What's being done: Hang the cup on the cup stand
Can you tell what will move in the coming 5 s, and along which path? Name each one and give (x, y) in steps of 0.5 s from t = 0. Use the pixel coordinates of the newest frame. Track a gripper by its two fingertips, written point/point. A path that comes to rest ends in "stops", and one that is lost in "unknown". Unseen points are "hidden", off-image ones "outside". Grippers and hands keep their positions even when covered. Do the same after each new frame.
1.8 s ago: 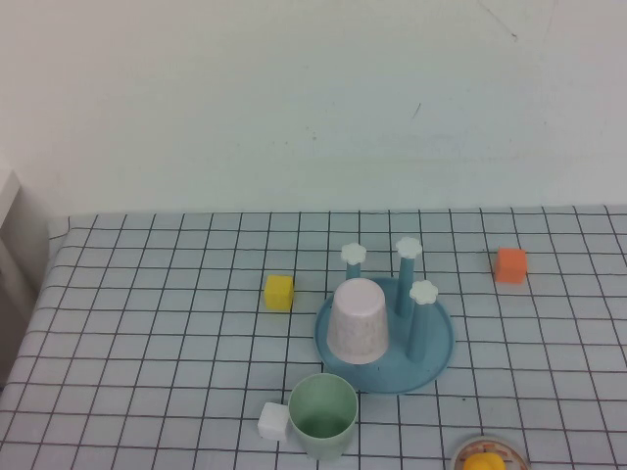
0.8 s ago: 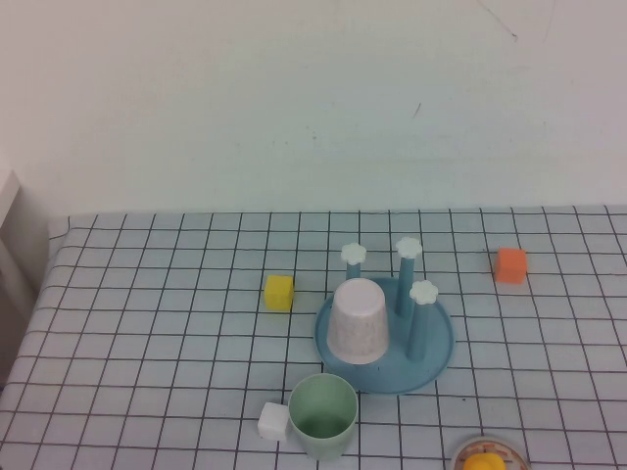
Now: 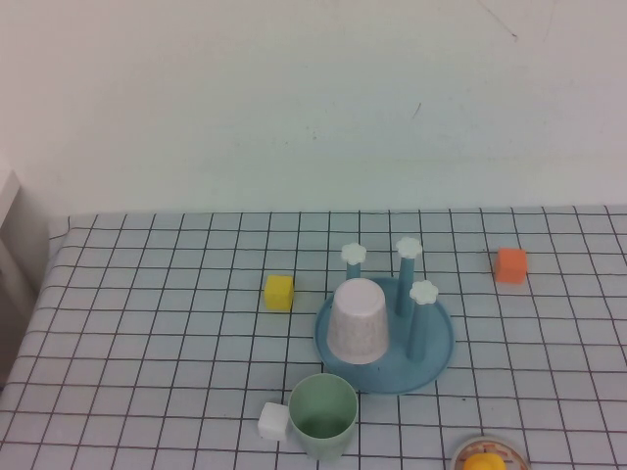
green cup: (322, 416) (322, 416) (322, 416) (322, 416) (322, 416) (323, 416) (331, 427) (301, 424) (226, 320) (176, 317) (135, 344)
robot's left gripper: outside outside outside outside outside outside outside (6, 422)/(6, 422) (92, 355)/(98, 353) (94, 343)/(91, 285) (112, 350)/(105, 284)
robot's right gripper: outside outside outside (515, 402)/(515, 402) (353, 424)/(370, 405) (328, 409)/(359, 390) (345, 419)/(353, 415) (340, 424)/(341, 423) (234, 277)/(235, 275) (266, 183)/(267, 182) (185, 263)/(187, 261)

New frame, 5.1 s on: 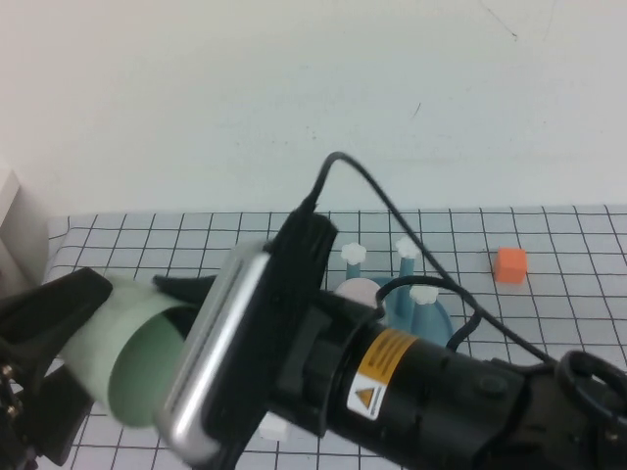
green cup: (127, 350) (113, 374) (113, 387) (73, 339) (87, 244) (134, 155) (234, 121) (319, 159) (352, 211) (351, 233) (355, 268)
robot's left gripper: (110, 346)/(100, 279) (112, 342)/(102, 282) (102, 335)/(110, 290) (41, 285)/(69, 252) outside/(29, 134) (132, 52)/(193, 93) (234, 25)/(273, 57) (361, 109)/(389, 144) (370, 182)/(395, 210) (370, 201)/(393, 230) (368, 198)/(394, 233)
robot's right gripper: (160, 286)/(162, 283) (130, 311)/(131, 308) (131, 346)/(151, 303) (143, 368)/(174, 305) (185, 443)/(196, 364) (556, 404)/(556, 402) outside outside outside outside outside

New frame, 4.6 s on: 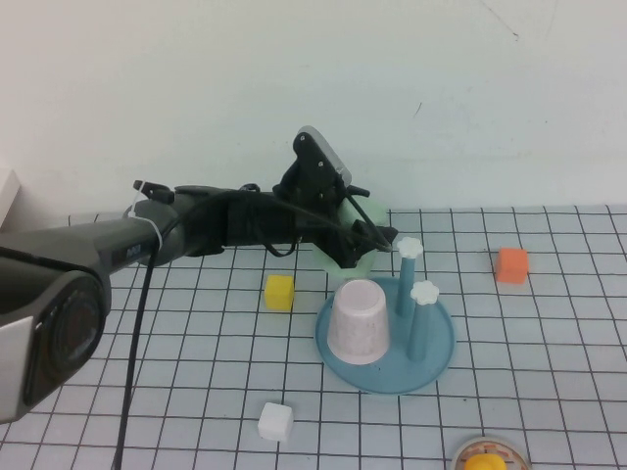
green cup: (351, 237) (356, 275) stops
robot's left gripper: (369, 201)/(392, 231) (366, 193)/(394, 229) (324, 66)/(326, 68) outside outside outside outside outside outside outside outside

